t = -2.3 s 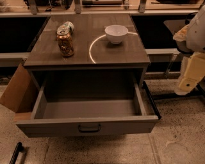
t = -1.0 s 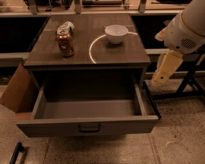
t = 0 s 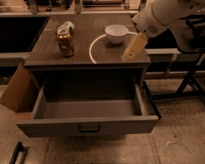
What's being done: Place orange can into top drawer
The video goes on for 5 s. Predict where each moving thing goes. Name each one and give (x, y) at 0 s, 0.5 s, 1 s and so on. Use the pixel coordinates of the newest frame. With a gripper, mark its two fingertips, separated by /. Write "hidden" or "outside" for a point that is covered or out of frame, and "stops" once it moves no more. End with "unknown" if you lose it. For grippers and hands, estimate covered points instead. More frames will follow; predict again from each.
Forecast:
robot gripper: (124, 60)/(133, 19) (107, 54)/(117, 18) (99, 53)/(110, 20) (95, 52)/(107, 20) (87, 51)/(100, 21) (77, 48)/(92, 21) (70, 46)/(85, 21) (64, 44)/(78, 21) (61, 42)/(71, 24) (57, 41)/(64, 27) (55, 42)/(62, 29)

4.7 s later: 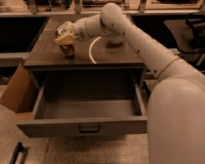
orange can: (66, 43) (66, 45) (65, 47) (63, 52) (61, 63) (57, 75) (57, 89) (57, 92) (59, 96) (60, 99) (63, 100)
robot gripper: (55, 41)/(62, 28) (54, 43)/(62, 30) (53, 45)/(61, 31) (51, 51)/(59, 36) (48, 63)/(55, 47) (44, 77)/(50, 61) (44, 91)/(51, 75) (45, 94)/(52, 78) (48, 98)/(53, 84) (50, 101)/(55, 87) (53, 101)/(58, 88)

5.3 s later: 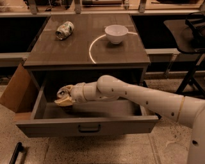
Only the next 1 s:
robot gripper: (55, 102)/(60, 89) (57, 105)/(65, 86) (61, 111)/(74, 78)

